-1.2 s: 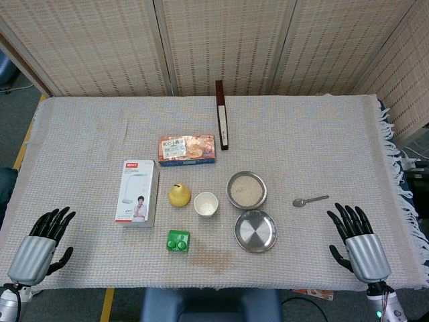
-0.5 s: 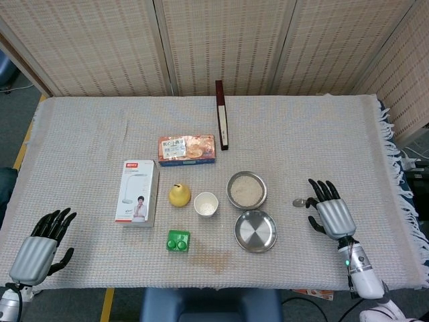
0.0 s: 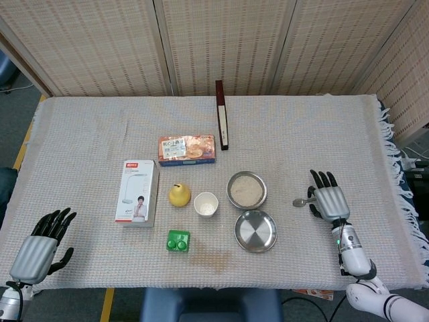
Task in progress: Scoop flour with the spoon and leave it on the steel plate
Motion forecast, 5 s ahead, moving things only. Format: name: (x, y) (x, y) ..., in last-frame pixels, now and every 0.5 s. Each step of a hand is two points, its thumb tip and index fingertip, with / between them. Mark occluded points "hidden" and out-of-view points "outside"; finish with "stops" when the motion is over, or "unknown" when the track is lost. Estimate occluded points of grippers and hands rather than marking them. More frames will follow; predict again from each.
metal spoon: (310, 201) (310, 201) (310, 201) (308, 202) (308, 197) (290, 182) (267, 175) (257, 182) (254, 187) (256, 189) (258, 190)
right robot hand: (311, 205)/(309, 197) (310, 203)/(309, 198) (310, 203)/(308, 199) (308, 204)/(306, 200) (308, 199)/(306, 195) (290, 184)/(288, 180) (268, 178)/(265, 174) (259, 184)/(255, 180) (255, 188)/(252, 184) (258, 190)/(254, 187) (259, 192)/(255, 188)

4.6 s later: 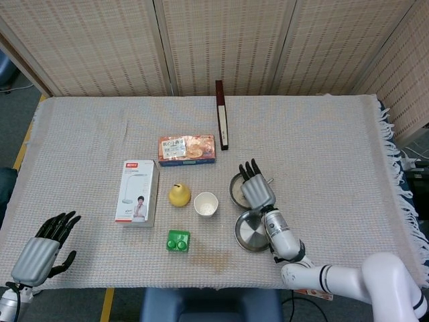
metal spoon: (257, 189) (258, 190) (257, 190) (245, 189) (225, 192) (214, 191) (209, 188) (208, 191) (216, 193) (245, 208) (263, 231)
right robot hand: (258, 191)/(255, 187) (259, 192)/(255, 188) (257, 192)/(254, 188) (245, 191)/(242, 187) (226, 193)/(223, 189) (215, 194)/(211, 191) (209, 193)/(205, 190) (210, 193)/(206, 191) (218, 195)/(214, 193) (245, 210)/(241, 206) (263, 233)/(259, 229)

